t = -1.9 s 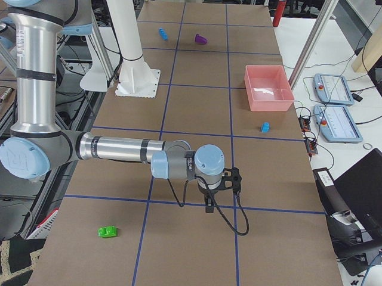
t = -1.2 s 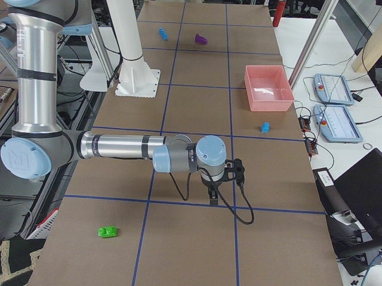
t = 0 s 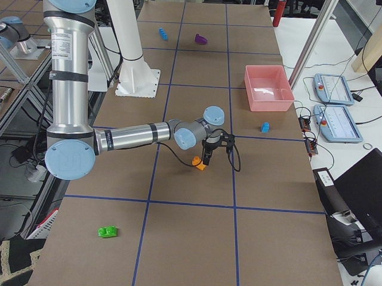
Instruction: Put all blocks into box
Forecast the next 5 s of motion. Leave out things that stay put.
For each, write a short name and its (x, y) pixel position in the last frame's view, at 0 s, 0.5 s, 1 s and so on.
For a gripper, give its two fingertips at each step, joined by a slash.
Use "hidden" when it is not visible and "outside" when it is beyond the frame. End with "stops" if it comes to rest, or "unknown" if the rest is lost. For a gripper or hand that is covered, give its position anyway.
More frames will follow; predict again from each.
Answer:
orange block: (199, 163) (199, 163) (199, 163) (199, 160) (212, 144) (229, 122) (247, 94) (256, 82) (262, 78) (262, 85) (263, 93)
purple block: (201, 39) (201, 39) (201, 39) (201, 39) (201, 39) (201, 39) (201, 39) (201, 39) (201, 38) (203, 33) (206, 29)
robot's left gripper: outside outside outside outside outside/(222, 3) (215, 15)/(213, 20) (206, 30)/(204, 36) (203, 36)/(201, 41) (200, 38)/(199, 42) (195, 36)/(194, 38) (206, 30)/(205, 32)
robot's right gripper: (210, 149)/(207, 164) (205, 154)/(201, 168) (202, 158)/(197, 171) (200, 161)/(198, 166) (207, 151)/(206, 157) (227, 128)/(226, 134) (247, 95)/(246, 101) (257, 80)/(257, 85) (263, 76)/(263, 81) (272, 76)/(273, 81) (270, 74)/(272, 82)

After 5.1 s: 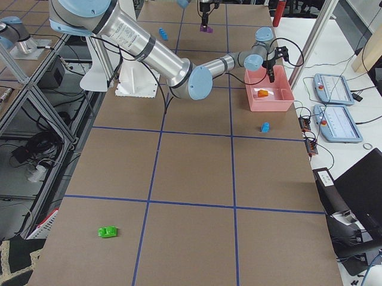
purple block: (206, 29) (233, 32) (261, 35) (270, 47) (270, 56) hidden hidden hidden (263, 83) stops
small blue block: (265, 127) (265, 127) (265, 127) (265, 127) (265, 127) (268, 126) (272, 123) (274, 109) (274, 91) (274, 85) (275, 91)
robot's left gripper: (209, 30)/(208, 31) (233, 27)/(233, 28) (260, 35)/(262, 36) (270, 46)/(272, 48) (268, 57)/(270, 59) (267, 60)/(269, 62) (267, 55)/(273, 59) (260, 40)/(266, 45) (231, 24)/(231, 30) (208, 15)/(205, 21) (193, 16)/(188, 22)
robot's right gripper: (269, 74)/(271, 83) (265, 79)/(269, 89) (265, 108)/(272, 118) (264, 120)/(271, 131) (262, 121)/(268, 132) (261, 127)/(265, 134) (269, 122)/(271, 126) (277, 98)/(278, 102) (273, 85)/(274, 89) (270, 82)/(271, 86) (271, 77)/(272, 87)

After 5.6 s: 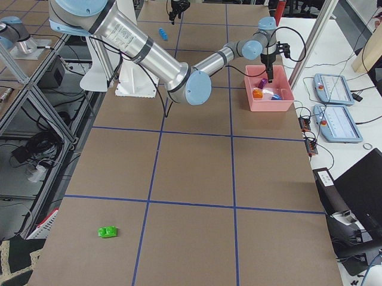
long blue block: (163, 34) (163, 34) (163, 34) (163, 34) (163, 34) (162, 31) (162, 27) (163, 24) (178, 25) (199, 28) (216, 31)
robot's left gripper: (179, 20)/(173, 25) (171, 26)/(165, 32) (168, 29)/(162, 35) (165, 31)/(159, 36) (165, 31)/(159, 37) (164, 34)/(160, 37) (163, 29)/(161, 31) (164, 24)/(162, 26) (174, 27)/(173, 27) (199, 29)/(199, 29) (217, 32)/(217, 33)
robot's right gripper: (268, 72)/(271, 83) (253, 84)/(257, 95) (243, 102)/(247, 112) (241, 109)/(246, 120) (242, 111)/(247, 123) (239, 122)/(245, 134) (229, 148)/(237, 163) (201, 181)/(209, 199) (167, 196)/(171, 216) (138, 210)/(140, 231) (125, 222)/(127, 243)

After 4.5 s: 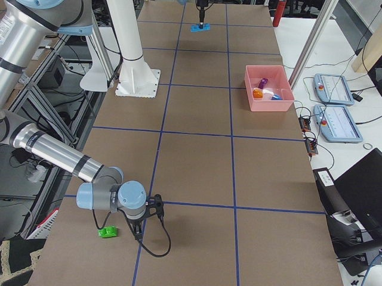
long blue block: (200, 28) (216, 31) (231, 37) (245, 43) (252, 53) (259, 63) (259, 72) (259, 81) hidden hidden hidden
green block: (107, 232) (107, 232) hidden hidden hidden hidden hidden hidden (240, 121) (252, 107) (263, 94)
robot's left gripper: (199, 29)/(199, 29) (217, 32)/(218, 33) (229, 36)/(229, 37) (244, 43)/(246, 44) (253, 56)/(255, 57) (263, 67)/(265, 68) (263, 67)/(267, 69) (258, 64)/(264, 67) (250, 49)/(254, 52) (240, 29)/(242, 34) (234, 20)/(234, 26)
robot's right gripper: (137, 211)/(140, 232) (125, 222)/(127, 243) (117, 222)/(118, 244) (111, 220)/(111, 241) (113, 225)/(113, 234) (120, 220)/(121, 228) (141, 201)/(141, 209) (189, 170)/(190, 178) (242, 120)/(243, 127) (263, 91)/(264, 96) (274, 82)/(275, 87)

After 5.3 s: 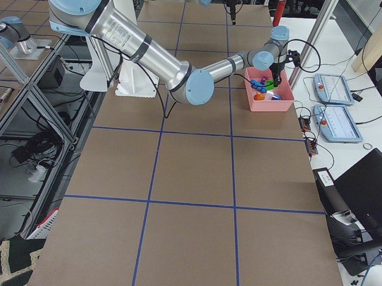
robot's left gripper: (233, 18)/(233, 24) (231, 14)/(230, 21) (229, 5)/(227, 11) outside/(221, 0) outside/(212, 1) outside/(209, 1) outside/(207, 1) outside/(209, 1) outside/(210, 1) stops
robot's right gripper: (273, 83)/(274, 87) (274, 80)/(279, 91) (273, 90)/(279, 103) (253, 119)/(261, 134) (226, 147)/(232, 163) (211, 166)/(214, 185) (200, 176)/(203, 197) (189, 187)/(191, 209) (192, 187)/(193, 210) (202, 180)/(203, 203) (204, 177)/(205, 199)

